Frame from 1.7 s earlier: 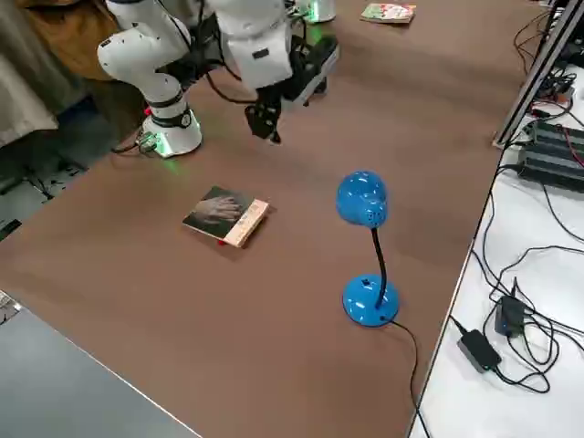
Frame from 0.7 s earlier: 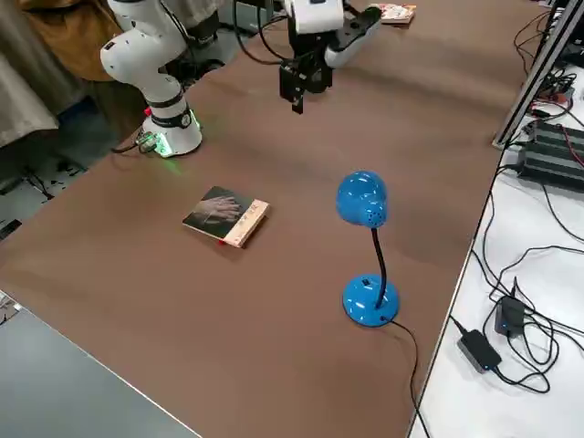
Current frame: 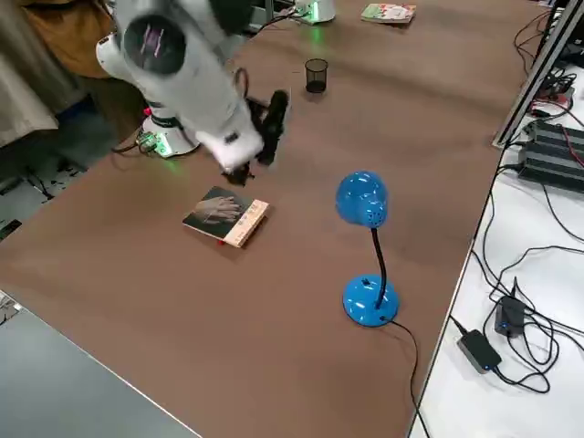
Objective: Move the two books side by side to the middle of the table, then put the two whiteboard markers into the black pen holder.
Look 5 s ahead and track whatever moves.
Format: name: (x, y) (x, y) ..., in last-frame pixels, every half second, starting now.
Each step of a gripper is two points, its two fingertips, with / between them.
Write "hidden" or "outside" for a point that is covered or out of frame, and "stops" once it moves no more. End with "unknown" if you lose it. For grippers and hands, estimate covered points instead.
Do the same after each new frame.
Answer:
colorful book with green band: (389, 13) (389, 13) (389, 13) (389, 13) (389, 13) (389, 13) (389, 13) (388, 13) (385, 13) (390, 9) (396, 3)
robot's left gripper: outside outside outside outside/(418, 2) outside/(416, 9) outside/(413, 11) outside/(412, 11) outside/(409, 12) (405, 8)/(405, 11) (407, 0)/(407, 3) outside
robot's right gripper: (252, 175)/(262, 135) (247, 228)/(242, 193) (252, 243)/(244, 212) (252, 248)/(245, 219) (251, 249)/(244, 221) (251, 247)/(244, 220) (250, 242)/(244, 219) (248, 239)/(244, 221) (248, 239)/(243, 221) (243, 238)/(239, 222) (239, 235)/(237, 226)

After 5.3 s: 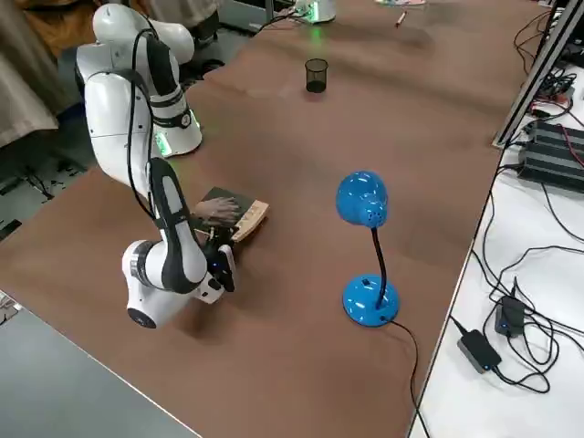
dark book with hands on the cover: (224, 215) (219, 197) (213, 179) (215, 158) (248, 125) (281, 92) hidden hidden hidden hidden hidden
colorful book with green band: (401, 0) (408, 8) (415, 16) (419, 28) (408, 54) (397, 79) (394, 91) (394, 94) stops
robot's left gripper: outside outside outside (450, 23)/(448, 26) (438, 55)/(437, 58) (426, 74)/(426, 77) (426, 82)/(425, 85) (429, 72)/(426, 86) (442, 52)/(442, 63) (457, 14)/(464, 19) outside
robot's right gripper: (238, 233)/(238, 229) (238, 221)/(237, 217) (232, 204)/(231, 200) (220, 172)/(219, 167) (229, 122)/(229, 116) (285, 84)/(286, 77) (348, 75)/(349, 68) (388, 82)/(390, 77) (401, 106)/(402, 101) (399, 121)/(400, 116) (395, 128)/(396, 124)

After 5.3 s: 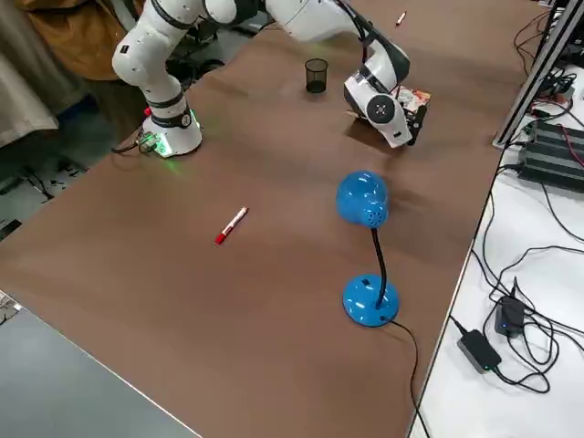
robot's left gripper: outside outside outside outside outside outside outside (417, 10)/(402, 5) (415, 16)/(401, 12) (409, 16)/(406, 15) (421, 15)/(418, 14)
robot's right gripper: (396, 126)/(398, 122) (396, 129)/(399, 121) (396, 142)/(403, 121) (388, 181)/(393, 157) (388, 178)/(387, 150) (371, 132)/(372, 106) (342, 115)/(346, 89) (288, 120)/(301, 92) (233, 147)/(257, 120) (191, 213)/(223, 190) (193, 240)/(225, 223)

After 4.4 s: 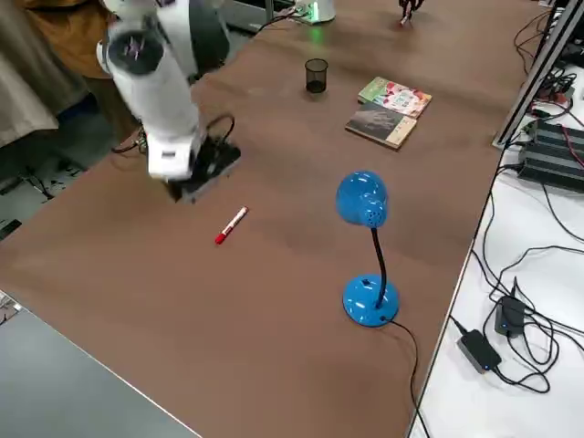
white marker with red cap: (403, 18) (410, 18) (417, 17) (421, 15) (421, 11) (399, 18) (378, 26) (357, 35) (337, 48) (330, 48) (332, 41)
robot's left gripper: (410, 16)/(404, 14) (418, 16)/(415, 16) (428, 13)/(425, 13) (432, 12)/(429, 11) (431, 8)/(428, 7) (415, 9)/(412, 8) (391, 19)/(390, 17) (365, 31)/(364, 28) (342, 52)/(341, 49) (341, 48)/(341, 44) (342, 41)/(342, 37)
robot's right gripper: (194, 197)/(226, 174) (194, 239)/(226, 222) (200, 238)/(229, 225) (228, 229)/(254, 213) (228, 230)/(243, 203) (233, 226)/(228, 196) (238, 232)/(220, 208) (238, 239)/(217, 220) (234, 244)/(213, 226) (233, 243)/(211, 227) (228, 238)/(210, 227)

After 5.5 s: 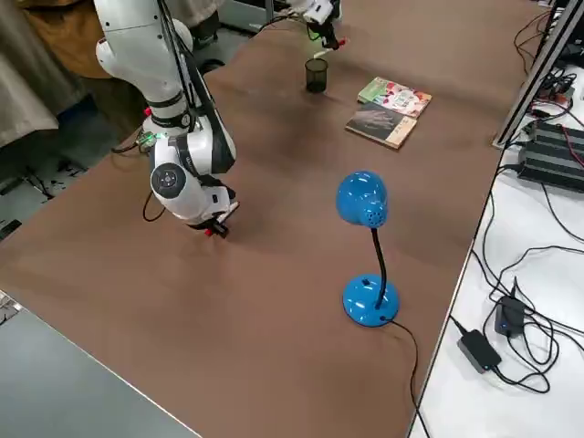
white marker with red cap: (223, 219) (223, 203) (224, 187) (256, 141) (296, 88) (329, 42) (329, 29) (329, 16) (322, 25) (314, 40) (311, 51)
white marker with red cap: (329, 49) (325, 58) (321, 66) (320, 69) stops
robot's left gripper: (339, 50)/(339, 46) (335, 55)/(334, 51) (334, 59)/(334, 42) (373, 26)/(369, 9) outside outside outside outside outside stops
robot's right gripper: (217, 231)/(211, 227) (223, 230)/(217, 226) (225, 201)/(218, 197) (232, 158)/(224, 154) (277, 101)/(270, 97) (330, 52)/(323, 48) (335, 17)/(329, 15) (328, 14)/(322, 14) (322, 24)/(316, 25) (313, 39)/(307, 39) (310, 46)/(304, 47)

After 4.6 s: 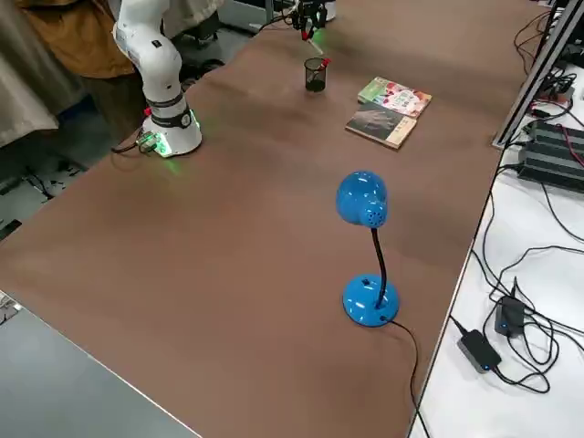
white marker with red cap: (312, 43) (310, 53) (311, 58) (312, 63) (314, 70) stops
robot's right gripper: (311, 40)/(306, 41) (310, 49)/(304, 49) (310, 55)/(305, 56) (311, 59)/(306, 60) (313, 62)/(307, 63) (319, 55)/(302, 59) (335, 24)/(315, 31) (359, 23)/(344, 22) (364, 59)/(362, 45) (370, 90)/(378, 71) (345, 77)/(359, 56)

